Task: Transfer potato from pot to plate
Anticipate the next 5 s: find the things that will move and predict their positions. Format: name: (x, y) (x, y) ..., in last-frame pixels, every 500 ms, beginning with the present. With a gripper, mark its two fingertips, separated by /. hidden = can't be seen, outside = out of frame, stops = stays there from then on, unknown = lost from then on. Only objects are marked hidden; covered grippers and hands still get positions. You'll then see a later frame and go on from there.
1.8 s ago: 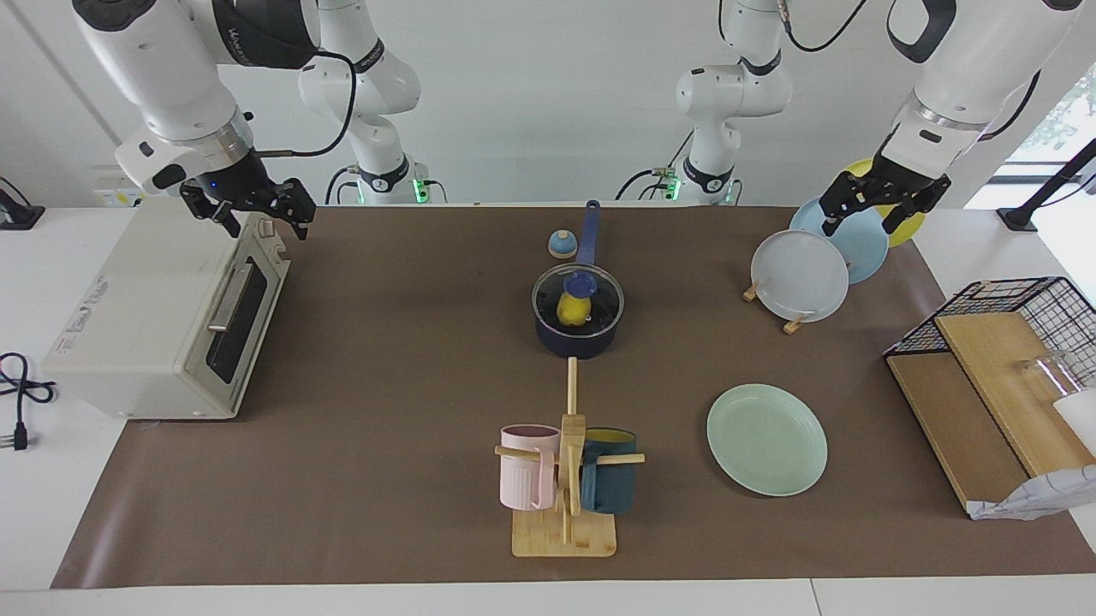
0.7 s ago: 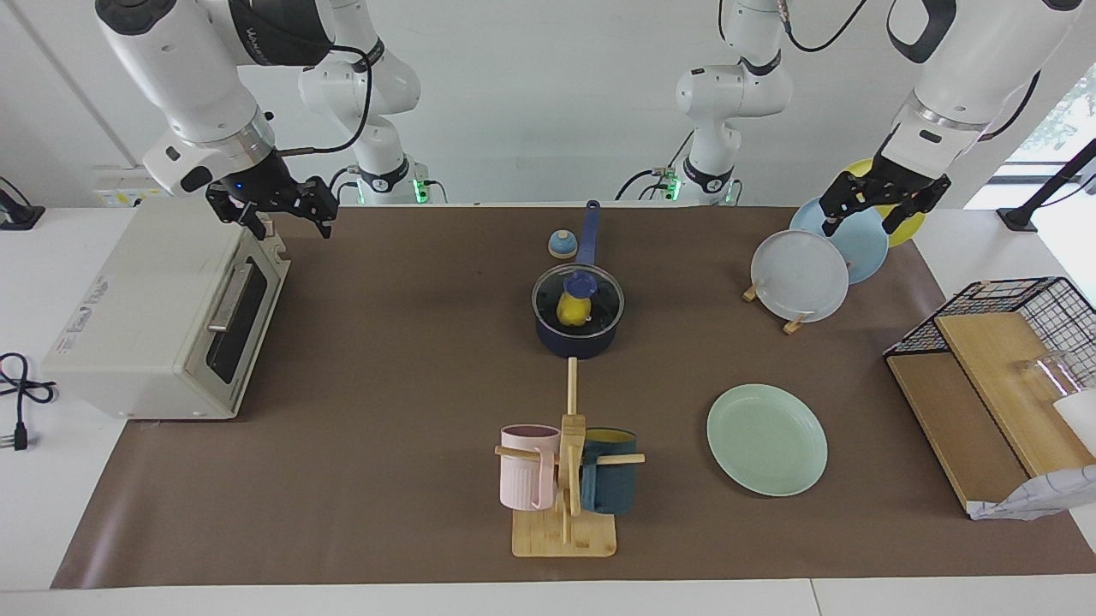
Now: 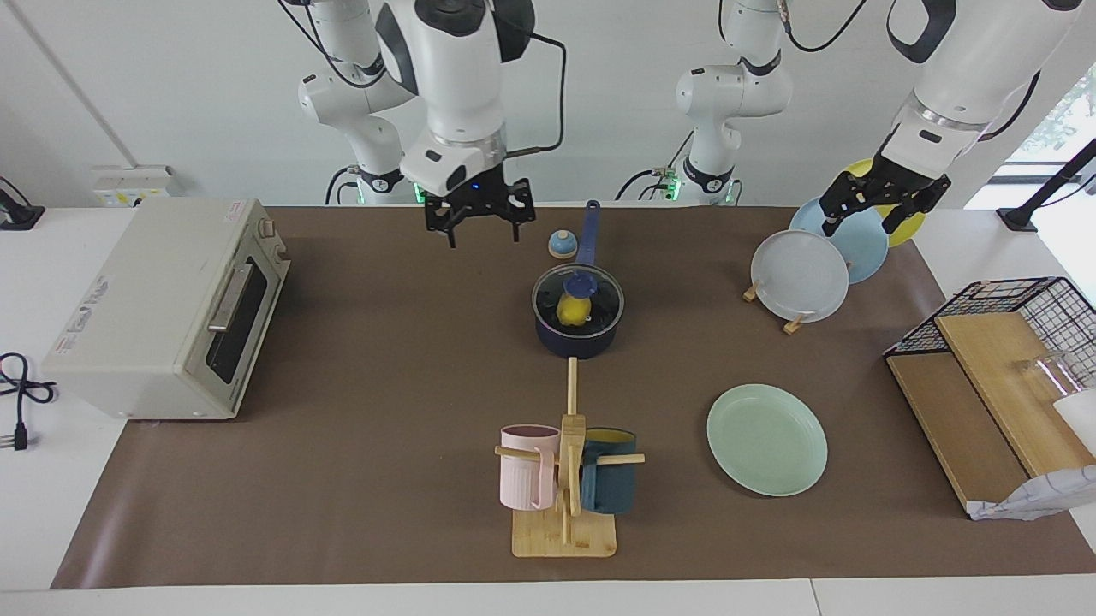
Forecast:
glass lid with blue knob: (577, 299) (577, 299) (577, 299) (577, 299) (577, 299) (577, 300) (567, 305) (498, 331) (390, 357) (344, 363) (342, 359)
robot's left gripper: (831, 233)/(887, 230) (831, 233)/(887, 230) (831, 233)/(887, 230) (831, 233)/(887, 230) (831, 233)/(887, 230) (828, 233)/(884, 230) (814, 235)/(871, 234) (751, 242)/(809, 242) (621, 277)/(672, 273) (581, 304)/(627, 299) (559, 304)/(602, 297)
robot's right gripper: (454, 245)/(512, 239) (564, 266)/(616, 260) (567, 294)/(614, 289) (563, 295)/(609, 291) (561, 295)/(602, 291) (564, 295)/(596, 292) (560, 296)/(593, 293) (481, 325)/(516, 319) (353, 363)/(389, 350) (315, 364)/(349, 351) (323, 359)/(356, 346)

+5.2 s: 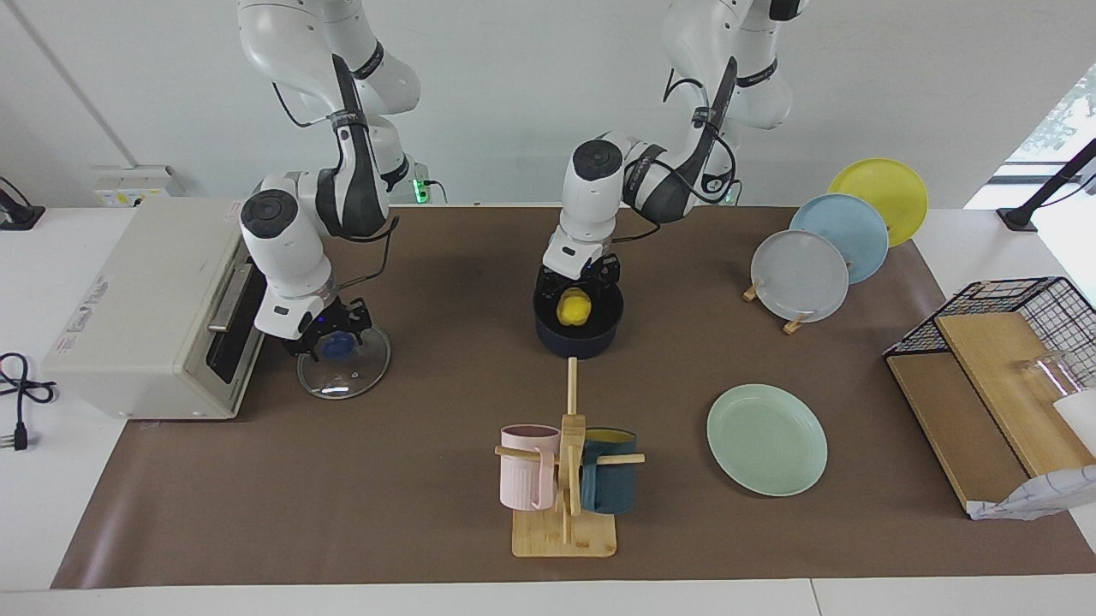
yellow potato: (574, 308) (570, 310) (566, 311) (571, 313) (595, 306) (679, 312) (763, 363) (770, 417) stops
robot's left gripper: (552, 304)/(594, 296) (544, 310)/(585, 301) (546, 310)/(578, 304) (549, 311)/(578, 306) (579, 306)/(609, 300) (648, 294)/(681, 288) (750, 356)/(783, 350) (760, 417)/(791, 411) (749, 419)/(783, 414) (788, 372)/(839, 366) (841, 231)/(894, 224)
robot's right gripper: (318, 358)/(357, 343) (277, 300)/(336, 287) (252, 241)/(317, 232) (255, 244)/(318, 240) (258, 231)/(322, 227) (251, 227)/(314, 225) (245, 231)/(309, 229) stops

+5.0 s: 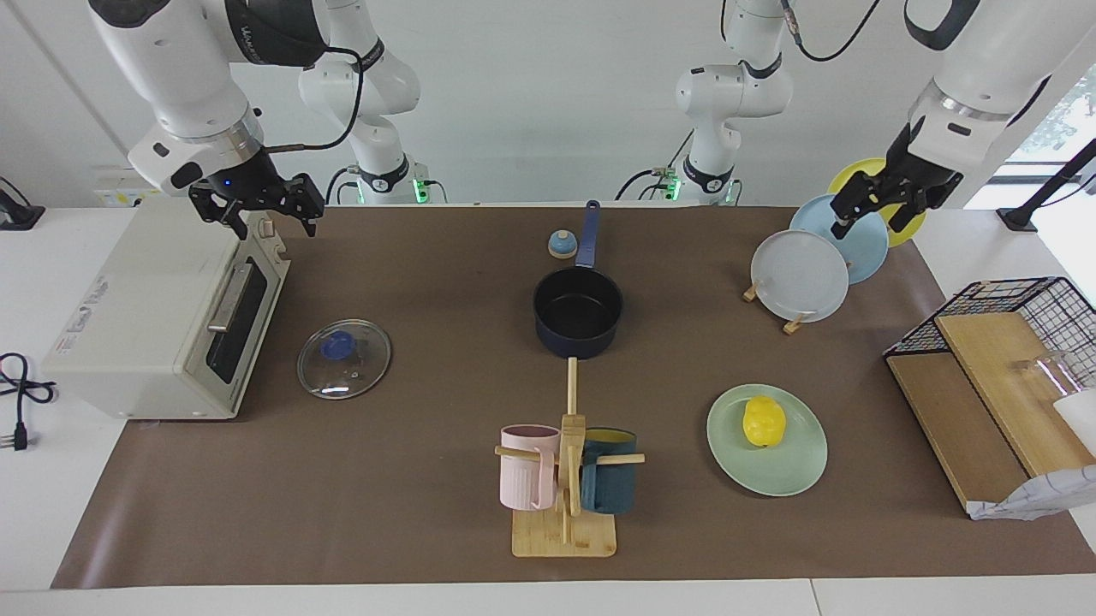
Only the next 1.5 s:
robot's left gripper: (841, 235)/(894, 228) (814, 212)/(866, 208) (828, 212)/(882, 208) (829, 220)/(884, 216)

